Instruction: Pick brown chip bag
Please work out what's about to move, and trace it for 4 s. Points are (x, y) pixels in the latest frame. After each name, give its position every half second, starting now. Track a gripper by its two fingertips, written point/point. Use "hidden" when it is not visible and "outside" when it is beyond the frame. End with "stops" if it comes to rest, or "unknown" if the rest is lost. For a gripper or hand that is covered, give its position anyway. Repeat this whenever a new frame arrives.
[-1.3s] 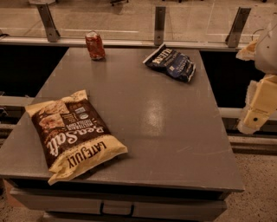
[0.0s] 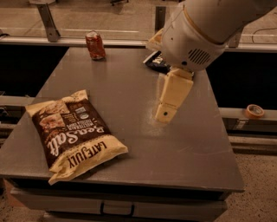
brown chip bag: (73, 135) (73, 135) (73, 135) (73, 134) (72, 133) (72, 132) (74, 121) (77, 106) (82, 84)
robot gripper: (160, 123)/(147, 46) (129, 137)/(117, 57) (97, 152)/(88, 69) (74, 162)/(67, 81) (67, 166)/(64, 95) (60, 169)/(60, 108) (59, 147)/(60, 106) (61, 113)/(61, 96) (66, 83)/(65, 75)

